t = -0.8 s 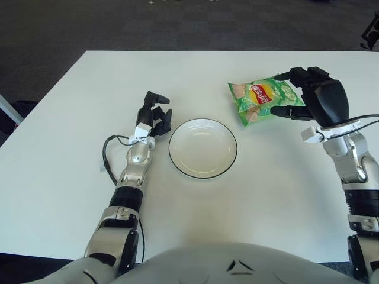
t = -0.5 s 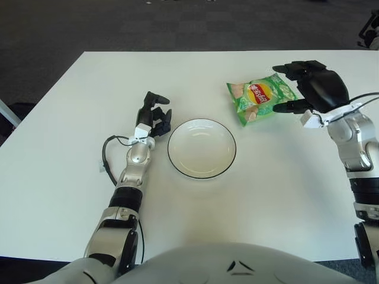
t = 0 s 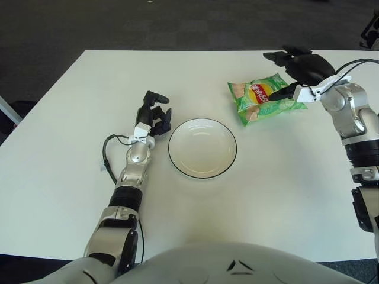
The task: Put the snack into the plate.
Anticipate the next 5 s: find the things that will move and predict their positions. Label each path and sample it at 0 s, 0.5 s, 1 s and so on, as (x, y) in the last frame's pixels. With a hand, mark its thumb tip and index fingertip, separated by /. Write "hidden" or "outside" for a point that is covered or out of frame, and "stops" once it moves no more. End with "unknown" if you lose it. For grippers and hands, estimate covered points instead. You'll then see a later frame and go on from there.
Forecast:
green Lay's chip bag: (265, 98) (265, 98) (265, 98) (267, 98) (268, 98) (272, 97) (273, 91) (261, 88) (244, 101) (228, 114) (219, 124)
right robot hand: (268, 98)/(263, 55) (262, 100)/(255, 62) (258, 105)/(251, 71) (258, 112)/(254, 81) (259, 111)/(259, 83) (262, 110)/(265, 84) (264, 104)/(268, 78) (257, 102)/(256, 73) (248, 114)/(238, 87) (239, 126)/(220, 101) (234, 137)/(207, 112)

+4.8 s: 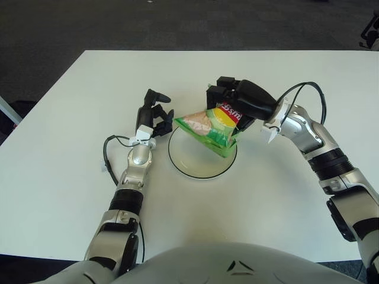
green Lay's chip bag: (218, 121) (220, 128) (221, 134) (221, 133) (221, 132) (219, 134) stops
right robot hand: (233, 133)/(209, 109) (235, 143)/(203, 116) (236, 152)/(198, 122) (234, 150)/(194, 115) (237, 132)/(196, 89) (262, 91)/(221, 32) (277, 75)/(254, 17) (291, 59)/(287, 3) (277, 78)/(277, 56) (262, 92)/(278, 80) (259, 110)/(272, 96)

